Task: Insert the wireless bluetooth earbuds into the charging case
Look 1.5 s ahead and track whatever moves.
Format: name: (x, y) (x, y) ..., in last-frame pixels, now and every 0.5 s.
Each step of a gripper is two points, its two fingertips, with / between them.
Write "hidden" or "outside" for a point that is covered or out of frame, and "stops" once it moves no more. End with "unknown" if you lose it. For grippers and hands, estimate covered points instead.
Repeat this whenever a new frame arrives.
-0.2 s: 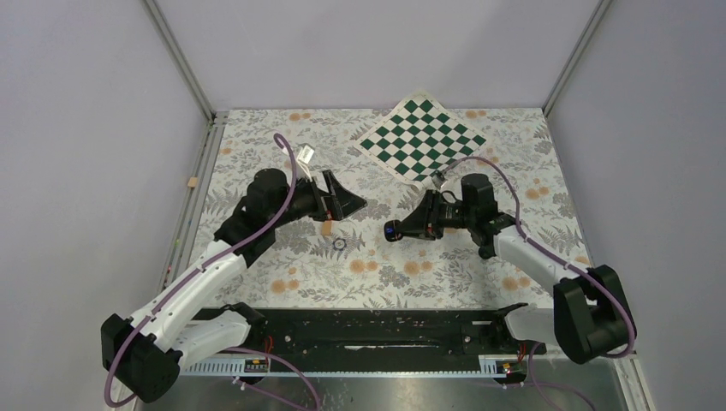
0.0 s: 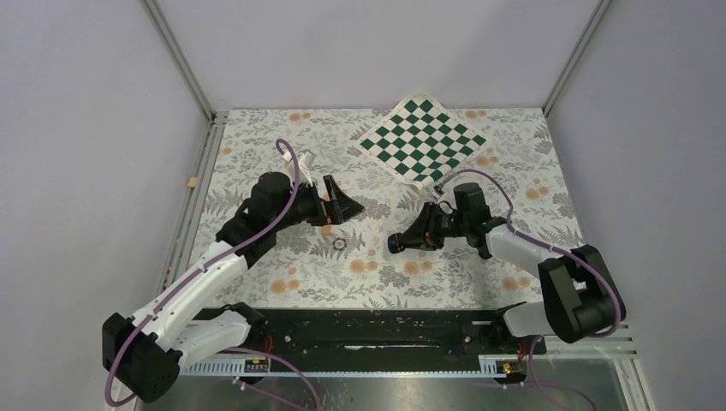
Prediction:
robot's left gripper: (340, 208)/(363, 207) (336, 212)/(360, 211) (324, 216)/(351, 214) (282, 190)/(318, 186)
robot's right gripper: (398, 240)/(402, 243) (406, 251)/(411, 254) (418, 232)/(443, 240) (481, 202)/(518, 210)

